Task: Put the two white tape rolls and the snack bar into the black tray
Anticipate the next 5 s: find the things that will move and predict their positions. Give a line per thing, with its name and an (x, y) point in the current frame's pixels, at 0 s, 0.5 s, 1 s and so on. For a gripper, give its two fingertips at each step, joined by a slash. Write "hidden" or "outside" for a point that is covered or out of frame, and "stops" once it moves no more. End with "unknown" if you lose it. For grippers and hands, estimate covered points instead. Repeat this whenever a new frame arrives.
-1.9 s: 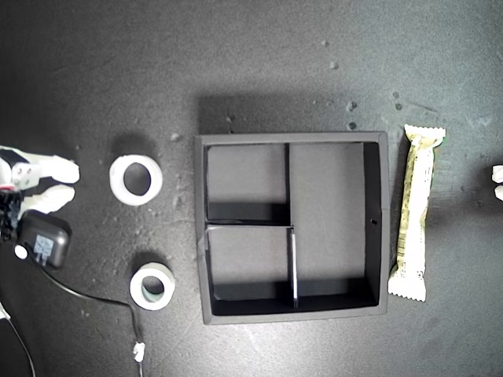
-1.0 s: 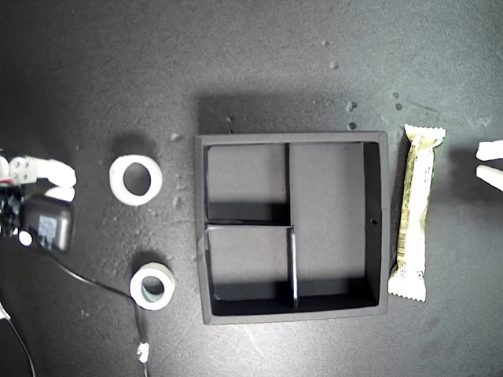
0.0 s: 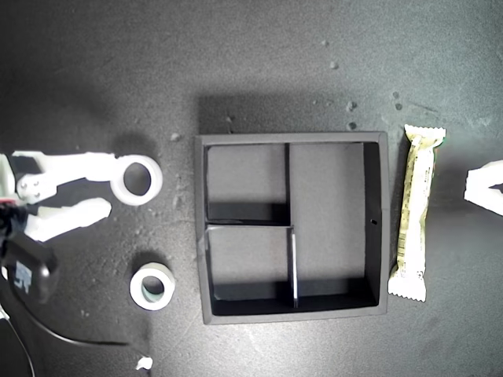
white tape roll: (136, 180) (133, 176) (129, 173) (122, 168) (135, 171) (186, 180) (232, 179) (252, 185) (246, 181) (254, 181) (257, 192)
yellow-green snack bar: (417, 213) (417, 213) (417, 213) (417, 213) (417, 213) (417, 213) (417, 213) (417, 213) (440, 221) (391, 269) (356, 262)
left gripper: (123, 167)/(109, 207) (128, 168)/(114, 206) (133, 168)/(119, 204) (131, 171)/(121, 199) (143, 180)/(139, 200) (194, 188)/(189, 208) (243, 186)/(234, 204) (266, 188)/(256, 209) (270, 192)/(258, 209) (281, 190)/(275, 215) (260, 191)/(250, 220)
right gripper: (467, 181)/(465, 194) (468, 186)/(467, 199) (470, 191)/(469, 204) (472, 180)/(471, 195) (474, 160)/(471, 177) outside (422, 229)/(430, 233) (391, 207)/(420, 217) (417, 221)/(432, 225) (358, 272)/(375, 275) (332, 258)/(348, 261)

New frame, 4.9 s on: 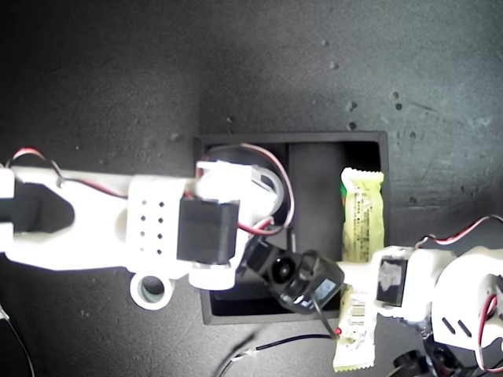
white tape roll with green core: (152, 287) (152, 287) (152, 287) (152, 286) (152, 284) (144, 281) (158, 283) (213, 282) (244, 272) (248, 271) (261, 271)
yellow-green snack bar: (360, 269) (339, 234) stops
left gripper: (276, 199)/(271, 221) (196, 160)/(167, 214) (178, 234)/(156, 278) (162, 291)/(148, 327) (161, 287)/(148, 320) (151, 283)/(143, 310) (164, 284)/(158, 308) (221, 284)/(215, 308) (261, 267)/(253, 302) (219, 254)/(215, 288) (118, 199)/(116, 222)
right gripper: (330, 272)/(346, 274) (340, 204)/(356, 210) outside outside outside outside outside outside (497, 225)/(500, 237) outside (501, 177)/(500, 191)

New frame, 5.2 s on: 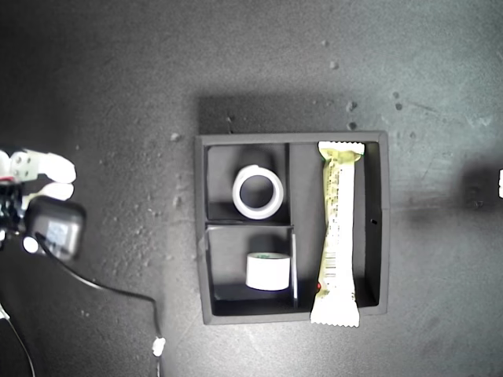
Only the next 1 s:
right gripper: (501, 177)/(500, 191) (482, 176)/(482, 189) (490, 177)/(490, 191)

